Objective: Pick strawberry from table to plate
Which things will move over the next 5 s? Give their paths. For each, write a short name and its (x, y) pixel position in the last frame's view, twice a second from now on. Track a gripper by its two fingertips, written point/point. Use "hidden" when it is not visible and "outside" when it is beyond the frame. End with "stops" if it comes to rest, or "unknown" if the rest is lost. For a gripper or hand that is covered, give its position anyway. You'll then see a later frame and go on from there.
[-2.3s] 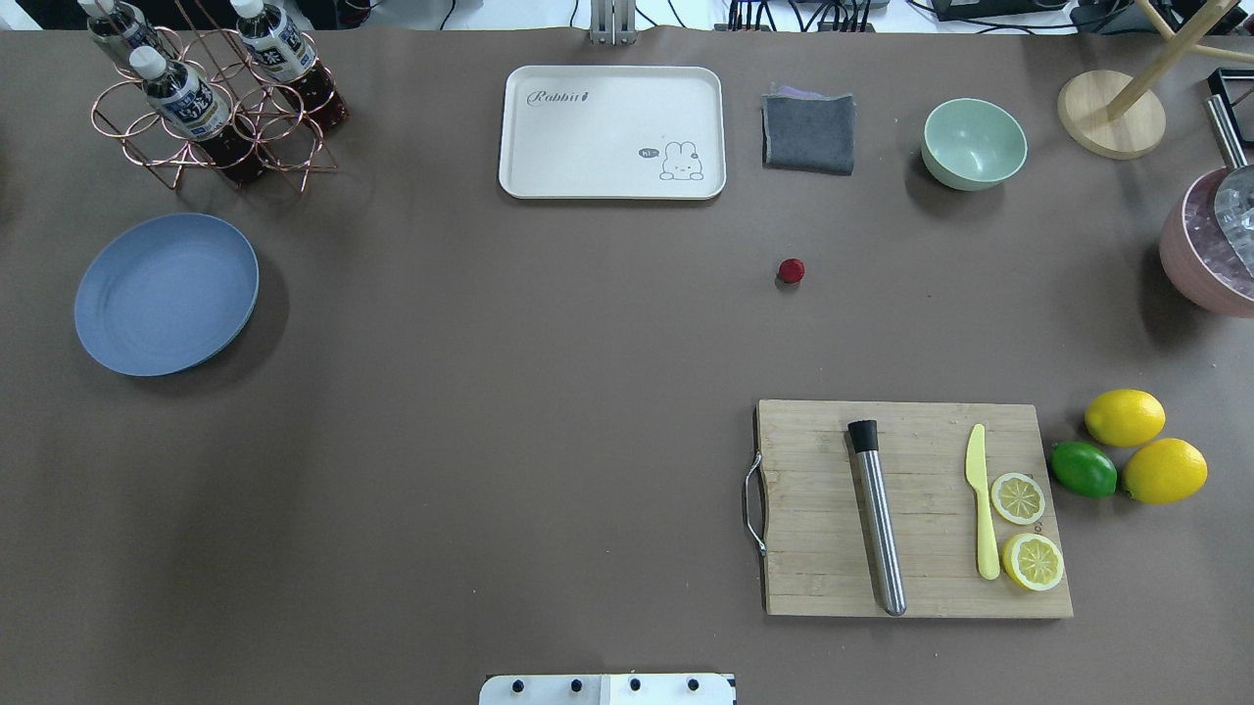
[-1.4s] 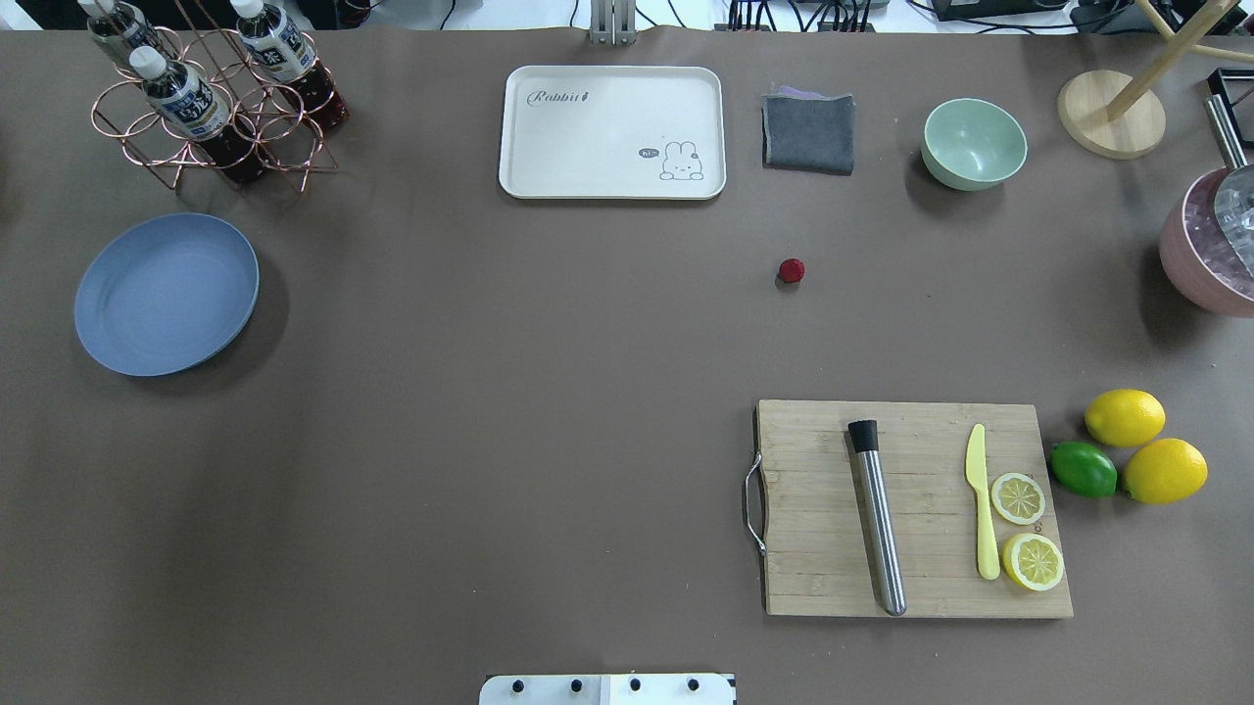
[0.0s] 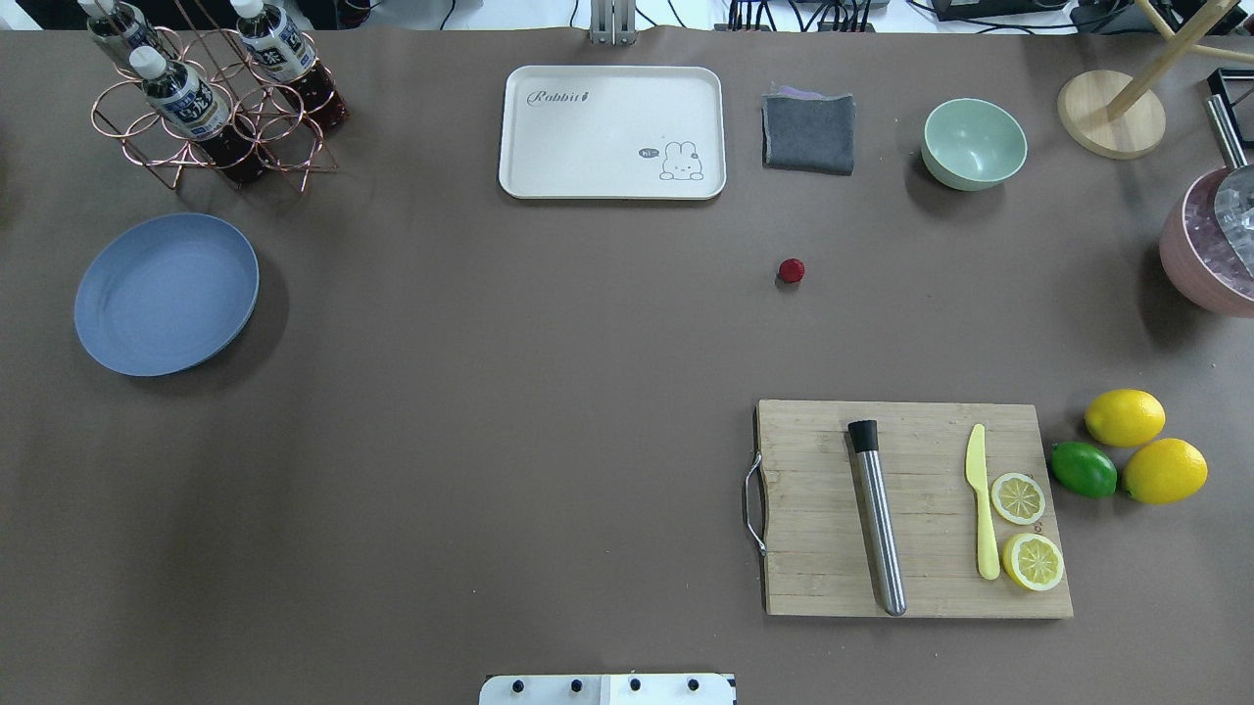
robot's left gripper: outside outside outside outside outside outside outside/(55, 238) (31, 239)/(91, 251) (59, 254)/(119, 265) (90, 260)/(111, 265) (108, 241)/(108, 241)
robot's right gripper: outside outside outside outside outside (1224, 196)/outside (1132, 200)/(1206, 197) (1079, 219)/(1152, 219) (1049, 220)/(1121, 221) (1033, 220)/(1105, 222) (1025, 220)/(1097, 223)

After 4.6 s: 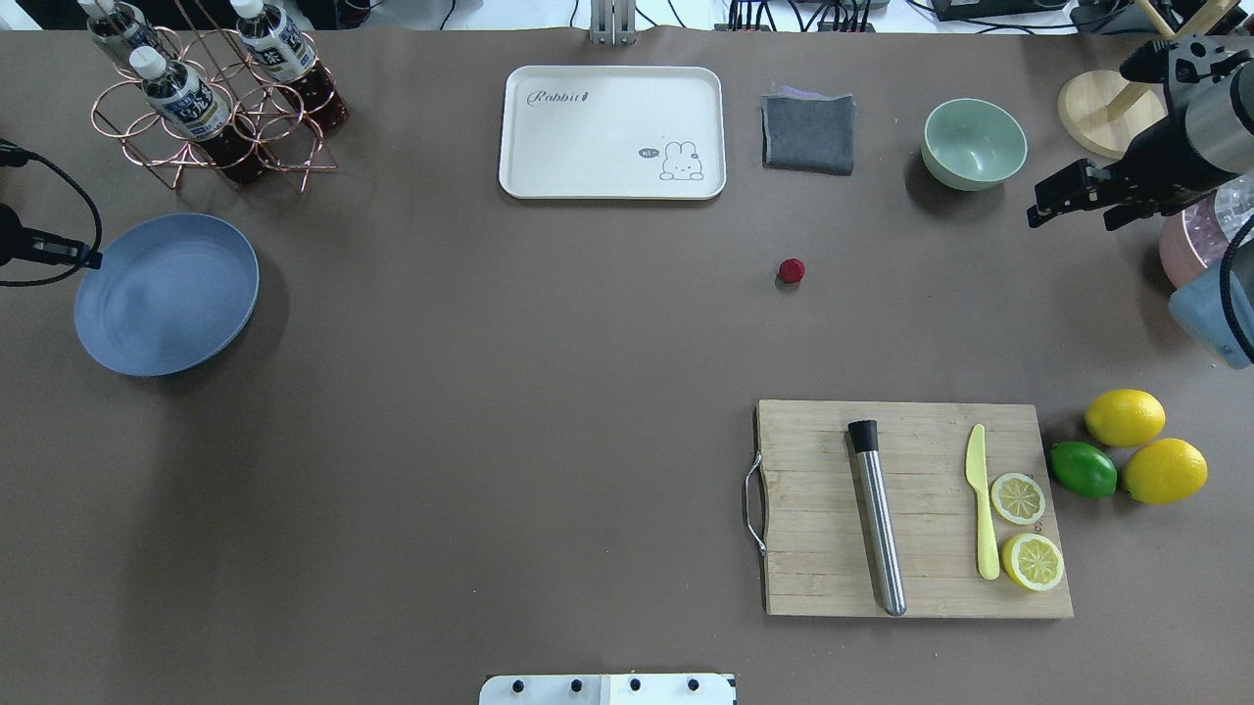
blue plate: (167, 294) (167, 294) (167, 294) (167, 294) (167, 294) (167, 294) (171, 297) (172, 278) (213, 225) (337, 239) (494, 302)
robot's left gripper: (98, 261)/(107, 262) (103, 228)/(103, 228) (66, 219)/(79, 220) (46, 238)/(110, 249) (58, 256)/(118, 269) (69, 269)/(113, 279) (97, 277)/(99, 277) (97, 262)/(99, 262) (126, 217)/(128, 216) (253, 246)/(256, 245) (402, 312)/(404, 312)
robot's right gripper: (1032, 220)/(1104, 222) (1022, 219)/(1094, 222) (1006, 226)/(1078, 230) (1002, 229)/(1074, 234) (1003, 230)/(1075, 234) (1003, 230)/(1075, 234) (1003, 230)/(1075, 234) (1002, 229)/(1074, 233) (997, 221)/(1069, 224) (961, 216)/(1034, 218) (890, 229)/(963, 232)

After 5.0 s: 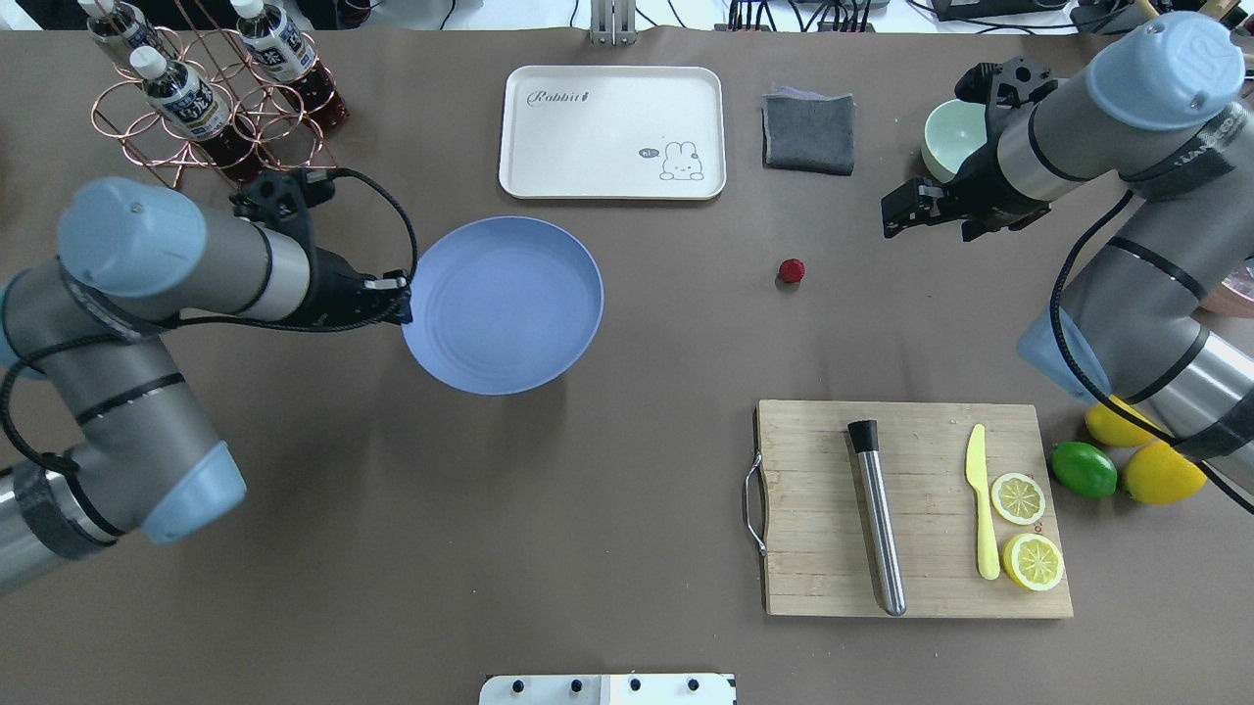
blue plate: (502, 305) (595, 367) (622, 409) (614, 411) stops
red strawberry: (792, 270) (792, 270) (792, 270) (792, 270) (792, 270) (792, 270) (792, 270) (792, 270) (792, 264) (797, 231) (731, 249)
robot's left gripper: (409, 316)/(412, 316) (504, 384)/(507, 383) (530, 421)/(532, 420) (521, 421)/(525, 420) (495, 419)/(552, 405) (451, 388)/(520, 373) (387, 366)/(456, 357) (367, 358)/(436, 351) (365, 356)/(434, 349) (337, 329)/(407, 320) (243, 271)/(316, 269)
robot's right gripper: (888, 230)/(960, 233) (821, 238)/(892, 240) (794, 239)/(864, 241) (787, 247)/(857, 250) (783, 253)/(851, 256) (779, 261)/(842, 263) (771, 269)/(826, 269) (766, 266)/(813, 266) (780, 261)/(804, 261) (784, 226)/(807, 227) (718, 240)/(743, 241)

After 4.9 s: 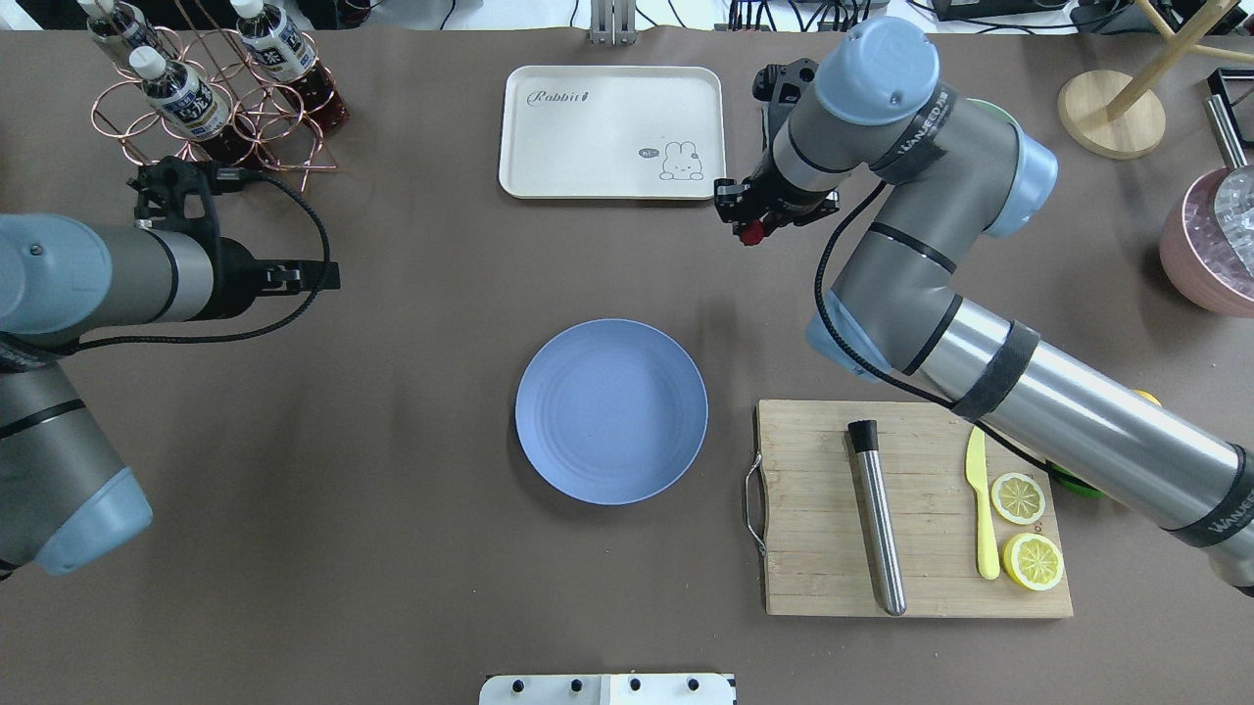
red strawberry: (750, 231) (662, 313) hidden hidden hidden (617, 419) stops
robot's left gripper: (267, 283)/(340, 280) (154, 249)/(230, 247) (52, 240)/(131, 243) (40, 239)/(120, 243) (44, 239)/(123, 243) (44, 239)/(123, 242) outside/(47, 249) outside outside outside outside
robot's right gripper: (738, 229)/(763, 230) (641, 302)/(667, 303) (593, 398)/(620, 397) (599, 416)/(625, 415) (582, 394)/(642, 394) (643, 299)/(729, 311) (911, 201)/(1010, 194) (1210, 224)/outside outside outside outside

